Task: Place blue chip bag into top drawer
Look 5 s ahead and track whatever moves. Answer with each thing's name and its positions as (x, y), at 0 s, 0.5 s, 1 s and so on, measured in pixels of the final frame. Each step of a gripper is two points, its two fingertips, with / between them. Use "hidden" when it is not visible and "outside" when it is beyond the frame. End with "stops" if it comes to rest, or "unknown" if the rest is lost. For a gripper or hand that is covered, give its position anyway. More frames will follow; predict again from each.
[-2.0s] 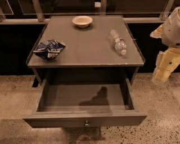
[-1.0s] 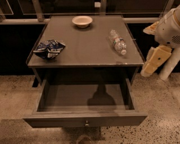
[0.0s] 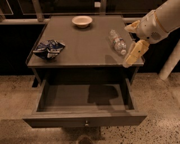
robot gripper with yellow fingers: (125, 28)/(125, 66) (116, 33)/(116, 68) (99, 41)/(100, 72) (93, 40)/(95, 70) (87, 39)/(89, 68) (82, 36)/(84, 64) (76, 30)/(78, 56) (72, 31)/(75, 55) (69, 32)/(70, 56) (65, 33)/(64, 58) (61, 33)/(58, 59)

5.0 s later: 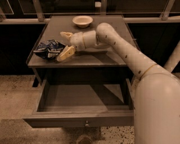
blue chip bag: (49, 50) (47, 49) (43, 48) (40, 47) (39, 47) (39, 47) (40, 48) (49, 52) (59, 56) (64, 64) (64, 71)
robot gripper with yellow fingers: (61, 33)/(58, 59) (55, 32)/(53, 59) (49, 35)/(47, 57) (45, 39)/(43, 53) (44, 43)/(43, 50) (44, 44)/(43, 49) (45, 45)/(45, 50) (55, 47)/(55, 52) (66, 50)/(66, 55) (72, 58)/(71, 64) (73, 65)/(71, 72)

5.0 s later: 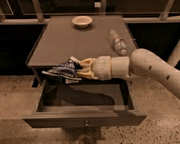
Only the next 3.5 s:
blue chip bag: (64, 71) (62, 78) (63, 84) (65, 88) (69, 91) (72, 92) (73, 92) (72, 94)
robot gripper with yellow fingers: (73, 65)/(71, 72) (72, 72)/(69, 79) (72, 78)/(69, 85) (74, 84)/(71, 90) (77, 87)/(73, 94) (79, 90)/(75, 96) (80, 91)/(76, 96) (79, 91)/(75, 97)

